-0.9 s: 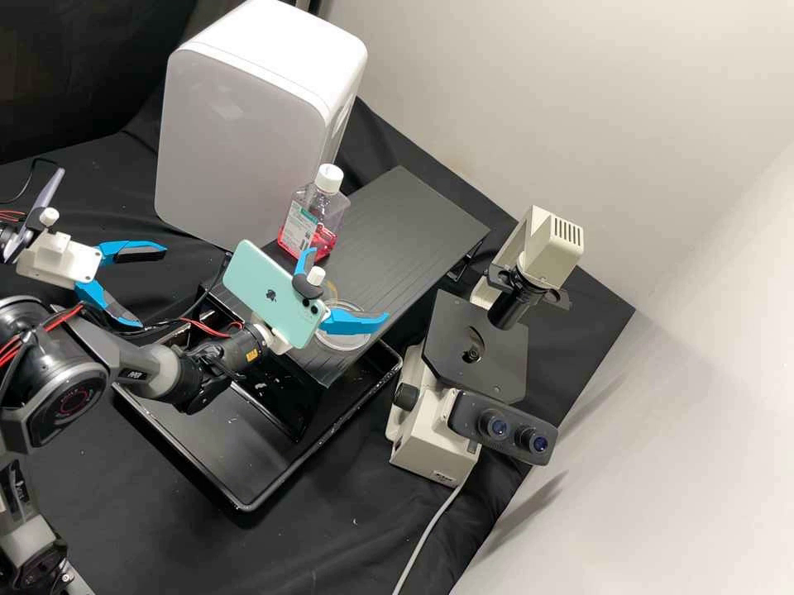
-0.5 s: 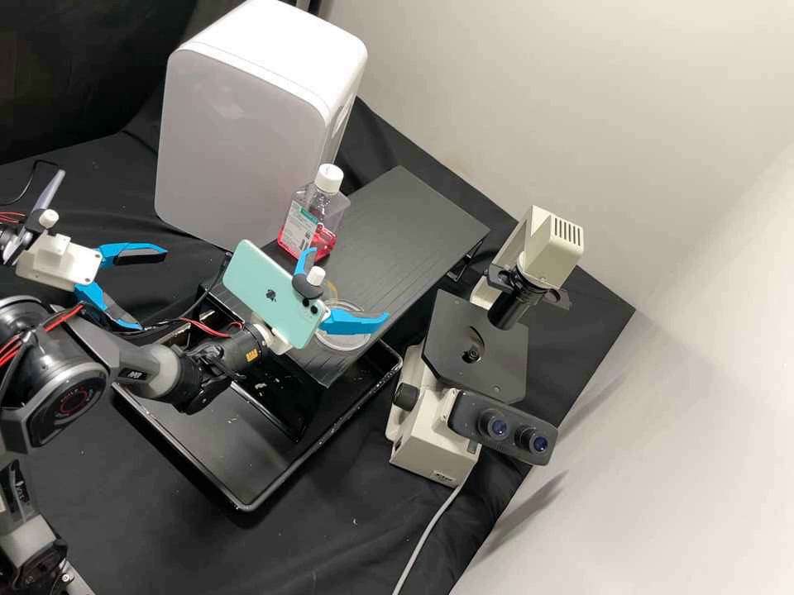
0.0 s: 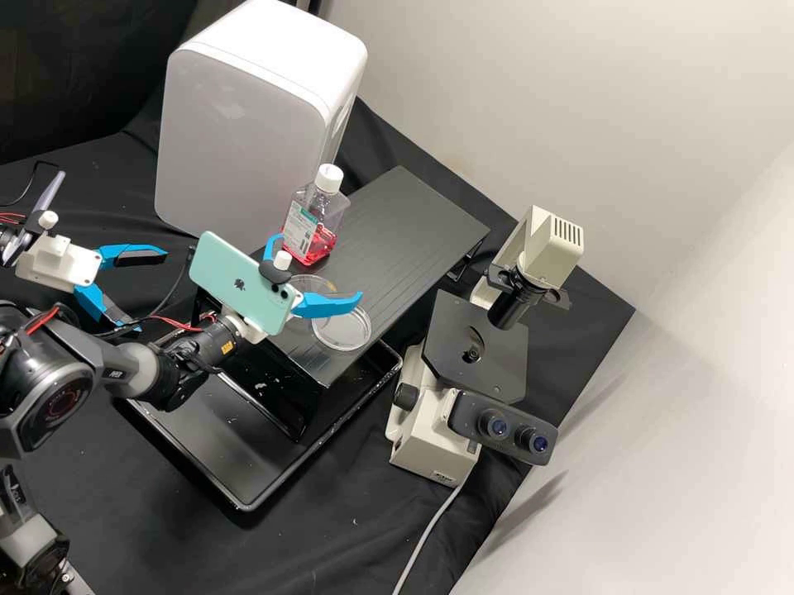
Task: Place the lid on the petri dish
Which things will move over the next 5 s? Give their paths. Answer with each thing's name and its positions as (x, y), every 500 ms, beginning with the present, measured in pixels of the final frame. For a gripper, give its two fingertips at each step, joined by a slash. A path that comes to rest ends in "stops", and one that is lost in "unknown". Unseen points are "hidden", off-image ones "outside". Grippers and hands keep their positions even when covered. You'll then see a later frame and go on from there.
clear petri dish lid: (308, 297) (308, 297) (308, 297) (308, 297) (308, 297) (308, 298) (311, 299) (314, 300) (325, 309) (336, 318) (345, 325)
robot's right gripper: (356, 297)/(282, 240) (341, 312)/(267, 258) (342, 319)/(270, 265) (336, 309)/(284, 271) (337, 311)/(286, 272) (337, 311)/(286, 272) (360, 337)/(314, 289) (368, 351)/(325, 298) (364, 363)/(305, 289) (363, 361)/(303, 289) (356, 348)/(312, 297)

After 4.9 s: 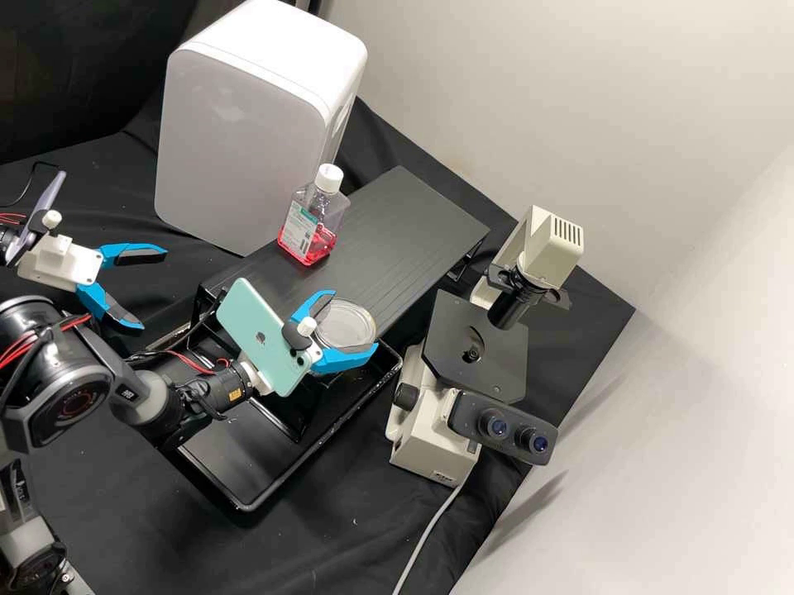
robot's left gripper: (131, 324)/(158, 251) (131, 324)/(158, 251) (131, 324)/(158, 251) (133, 322)/(159, 249) (135, 319)/(159, 247) (136, 318)/(159, 246) (136, 318)/(159, 246) (136, 318)/(159, 246) (141, 310)/(158, 239) stops
robot's right gripper: (369, 351)/(326, 298) (364, 363)/(305, 289) (363, 362)/(303, 290) (356, 348)/(312, 297) (357, 349)/(313, 298) (357, 350)/(313, 298) (357, 349)/(314, 297) (357, 349)/(314, 297) (344, 354)/(281, 286) stops

